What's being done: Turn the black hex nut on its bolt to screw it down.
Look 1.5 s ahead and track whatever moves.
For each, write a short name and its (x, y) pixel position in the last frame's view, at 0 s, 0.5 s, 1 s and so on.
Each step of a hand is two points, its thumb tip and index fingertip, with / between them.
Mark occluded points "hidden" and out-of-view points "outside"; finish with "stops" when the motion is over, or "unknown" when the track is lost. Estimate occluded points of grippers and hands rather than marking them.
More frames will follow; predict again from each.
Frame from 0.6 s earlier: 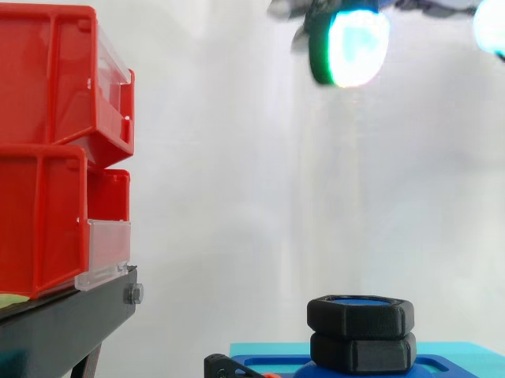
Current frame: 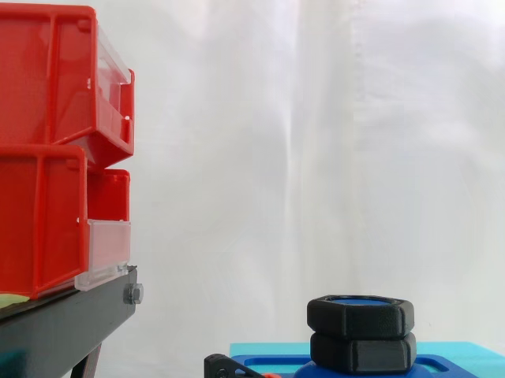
five-fingered robot hand with glowing sensor: outside (453, 142)/(447, 99) (452, 160)/(443, 129) (457, 170)/(442, 137)

